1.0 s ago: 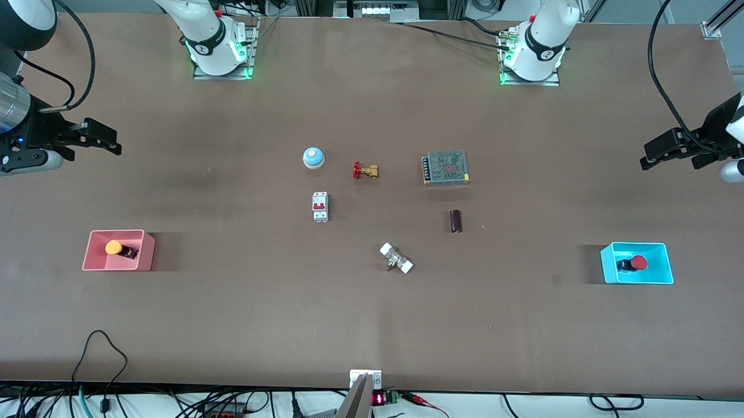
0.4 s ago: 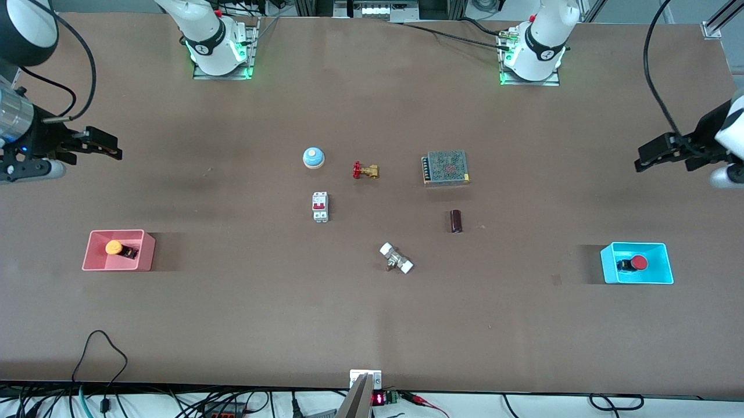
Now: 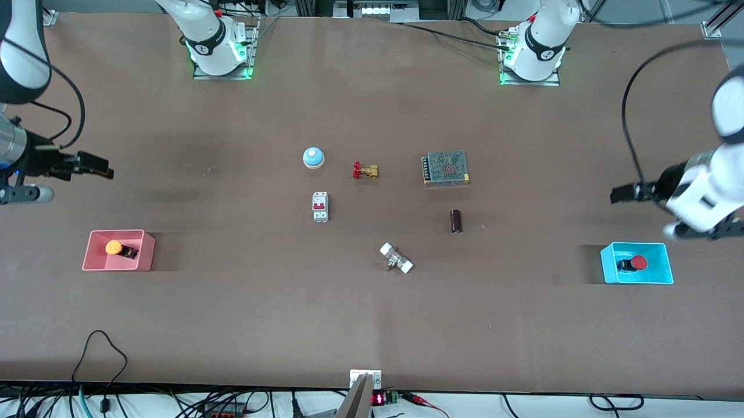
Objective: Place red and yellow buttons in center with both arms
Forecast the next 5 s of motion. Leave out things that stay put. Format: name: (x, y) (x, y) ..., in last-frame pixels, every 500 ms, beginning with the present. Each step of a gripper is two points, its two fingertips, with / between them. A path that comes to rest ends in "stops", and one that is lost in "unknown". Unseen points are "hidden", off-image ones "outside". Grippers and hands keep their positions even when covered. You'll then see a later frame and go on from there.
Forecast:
robot's left gripper: (612, 199)/(653, 197) (626, 253)/(661, 247) (633, 268)/(667, 264) (626, 266)/(658, 263) (625, 265)/(658, 262) (624, 262)/(655, 259) (619, 260)/(649, 259) (620, 260)/(644, 259) (620, 260)/(642, 259) stops
robot's right gripper: (72, 177)/(111, 176) (73, 221)/(110, 221) (75, 242)/(112, 243) (84, 249)/(120, 248) (89, 246)/(124, 244) (92, 248)/(126, 243) (94, 249)/(129, 244) (98, 250)/(129, 245) (107, 250)/(126, 247) (110, 250)/(124, 247) (95, 249)/(111, 245)

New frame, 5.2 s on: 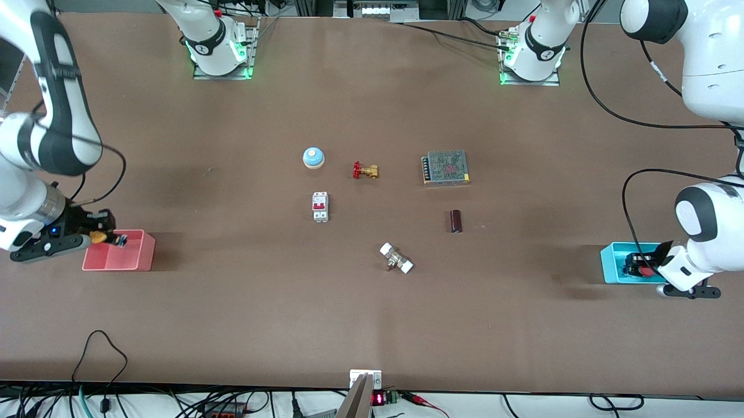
yellow push button: (107, 238) (176, 235) (230, 232) (236, 231) stops
red push button: (639, 268) (651, 264) (640, 255) (567, 230) (544, 229) (531, 223) stops
robot's left gripper: (628, 264)/(642, 264) (644, 264)/(659, 265) (633, 246)/(648, 248) (555, 223)/(570, 222) (534, 226)/(547, 225) (522, 219)/(534, 216) (515, 222)/(530, 218) (539, 230)/(571, 223) (624, 222)/(665, 218) (637, 189)/(681, 186) (635, 179)/(681, 177)
robot's right gripper: (96, 238)/(112, 234) (180, 226)/(195, 223) (221, 231)/(235, 229) (225, 230)/(239, 228) (228, 229)/(242, 227) (229, 229)/(243, 227) (226, 228)/(248, 225) (207, 232)/(242, 231) (86, 150)/(132, 156) (62, 138)/(108, 146) (70, 144)/(115, 151)

